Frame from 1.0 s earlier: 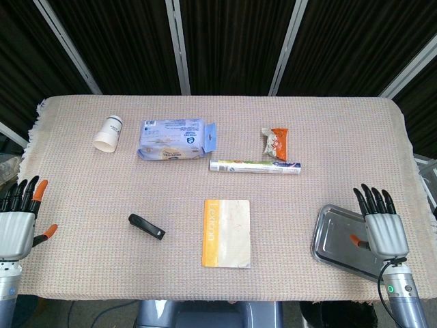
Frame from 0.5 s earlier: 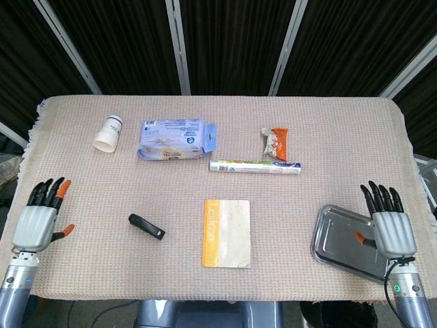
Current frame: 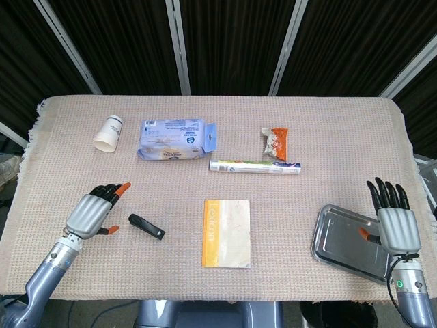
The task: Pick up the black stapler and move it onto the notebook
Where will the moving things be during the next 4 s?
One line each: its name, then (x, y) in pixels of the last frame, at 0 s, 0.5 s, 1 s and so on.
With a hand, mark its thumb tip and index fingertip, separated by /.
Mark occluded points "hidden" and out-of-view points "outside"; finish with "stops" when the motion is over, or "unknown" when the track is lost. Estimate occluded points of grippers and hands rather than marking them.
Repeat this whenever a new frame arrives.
black stapler: (147, 227) (147, 227) (147, 226) (153, 222) (179, 219) (211, 220) (231, 223) stops
left robot hand: (117, 228)/(129, 184) (131, 241)/(149, 205) (145, 238)/(159, 218) (156, 229)/(163, 216) (181, 226)/(188, 214) (213, 228)/(220, 216) (232, 230)/(240, 219) (235, 232)/(247, 219) (228, 234)/(249, 210)
right robot hand: (360, 230)/(368, 182) (363, 230)/(372, 182) (365, 229)/(374, 181) (364, 230)/(374, 182) (363, 231)/(372, 182) (363, 230)/(372, 183) (366, 229)/(376, 181) (367, 228)/(378, 180) (368, 228)/(380, 181)

